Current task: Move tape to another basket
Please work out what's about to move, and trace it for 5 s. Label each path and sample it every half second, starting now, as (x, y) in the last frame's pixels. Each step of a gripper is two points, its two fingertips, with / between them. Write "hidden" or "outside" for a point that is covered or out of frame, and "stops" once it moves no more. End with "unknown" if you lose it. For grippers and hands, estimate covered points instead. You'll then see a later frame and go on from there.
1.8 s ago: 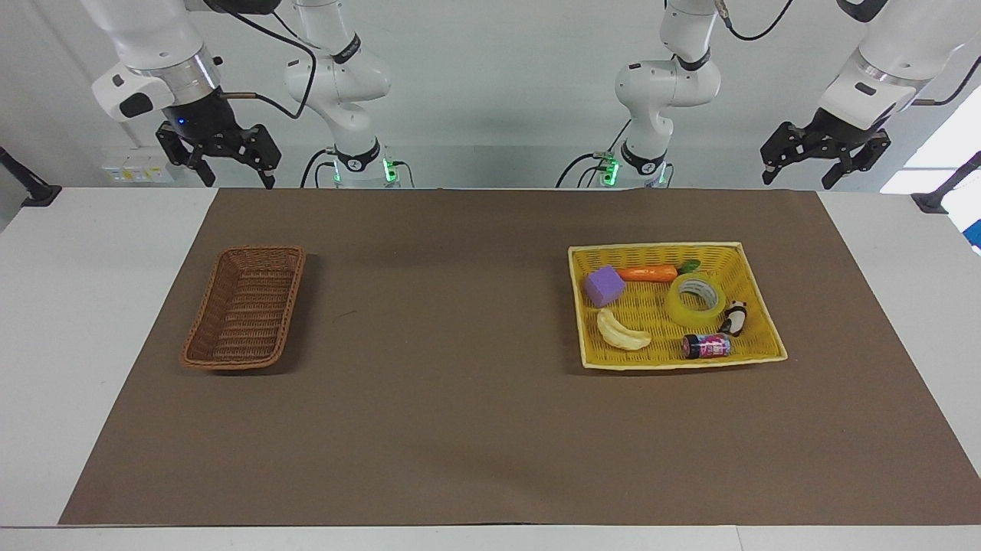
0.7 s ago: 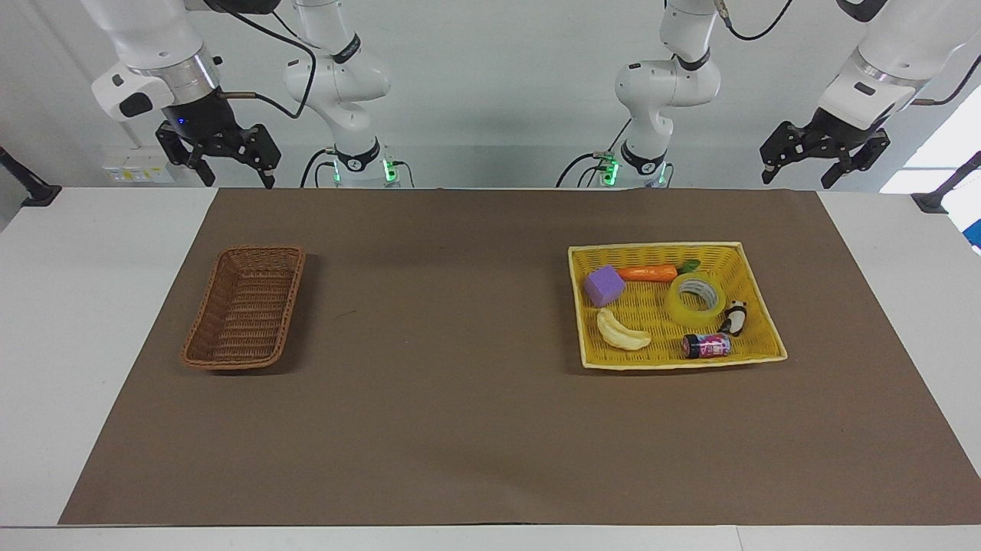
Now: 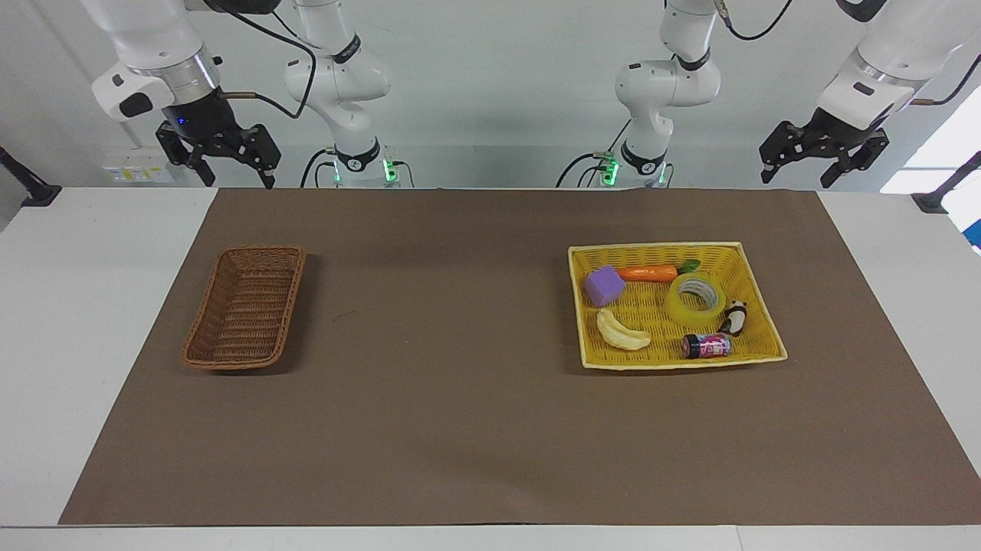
yellow tape roll: (696, 300) (696, 300) (696, 300) (696, 300) (696, 300) (696, 300) (696, 300) (690, 297) (700, 288) (673, 279) (614, 262)
robot's left gripper: (768, 179)/(824, 183) (768, 179)/(823, 183) (766, 177)/(821, 181) (759, 184)/(812, 188) (736, 234)/(785, 240) (724, 263)/(769, 271) (697, 297)/(736, 306) (704, 306)/(714, 309) (714, 299)/(724, 302) (717, 283)/(728, 284) (626, 267)/(636, 266)

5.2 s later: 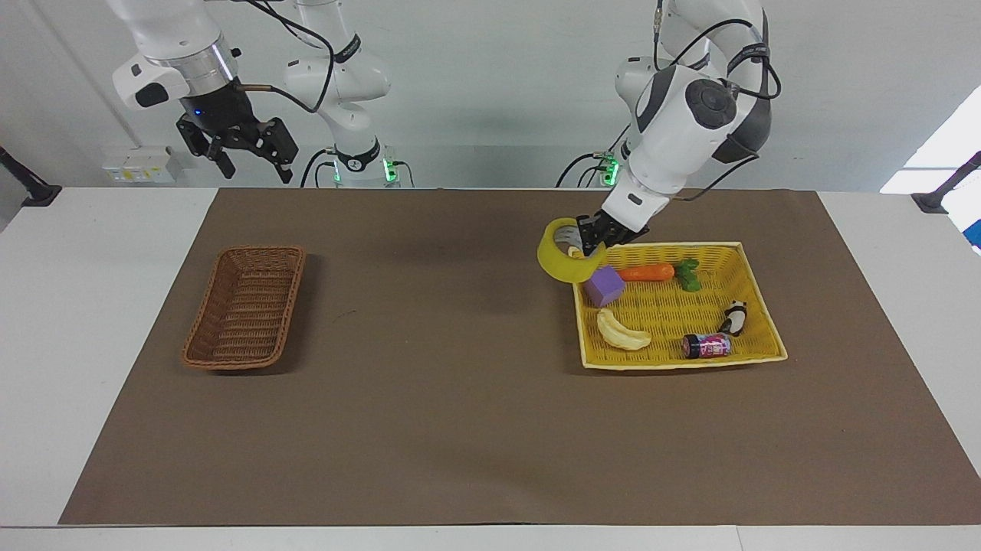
yellow tape roll: (570, 249) (487, 220) (439, 197) (420, 192) (407, 184) (400, 181) (387, 182) (343, 190) (280, 227) (255, 277) (247, 288)
robot's left gripper: (585, 254)/(595, 254) (503, 226)/(513, 227) (453, 203)/(462, 206) (435, 201)/(445, 204) (422, 192)/(432, 196) (416, 188)/(426, 192) (406, 187)/(418, 192) (401, 171)/(442, 187) (434, 195)/(473, 203) (555, 250)/(596, 255) (660, 277)/(707, 283)
robot's right gripper: (233, 174)/(286, 179) (302, 202)/(353, 197) (354, 214)/(393, 204) (368, 189)/(401, 173) (373, 183)/(405, 165) (378, 186)/(404, 171) (377, 188)/(389, 182) (330, 200)/(330, 200) (263, 226)/(263, 226) (250, 299)/(250, 299) (234, 297)/(234, 297)

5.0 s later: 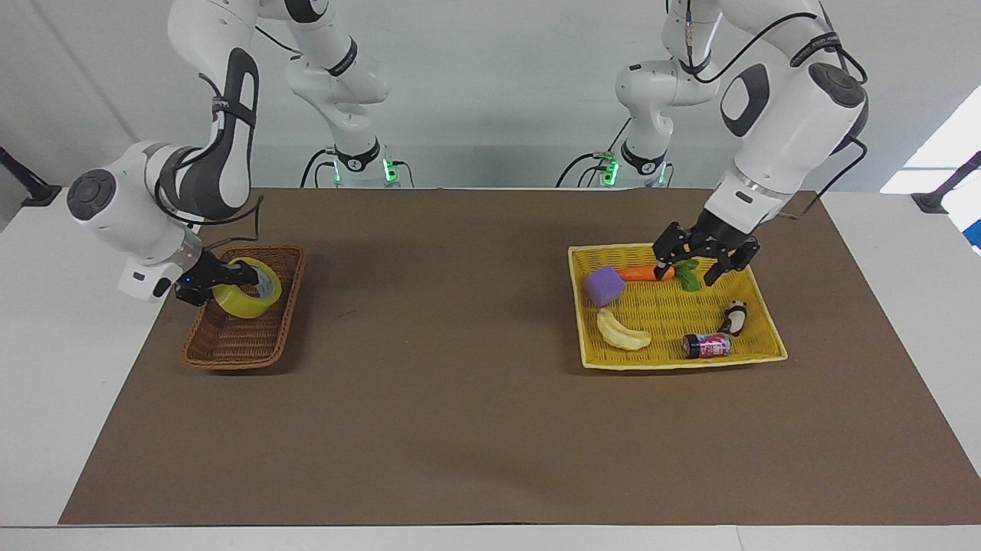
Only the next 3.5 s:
robot's left gripper: (660, 277)/(707, 283) (714, 242)/(766, 248) (732, 211)/(787, 216) (749, 214)/(803, 217) (755, 213)/(809, 214) (777, 193)/(832, 193) (769, 189)/(823, 190) (761, 193)/(814, 194)
robot's right gripper: (234, 297)/(234, 297) (230, 297)/(244, 292) (214, 303)/(260, 293) (258, 291)/(310, 284) (262, 195)/(316, 194) (254, 186)/(308, 187) (235, 193)/(292, 194) (221, 169)/(278, 171)

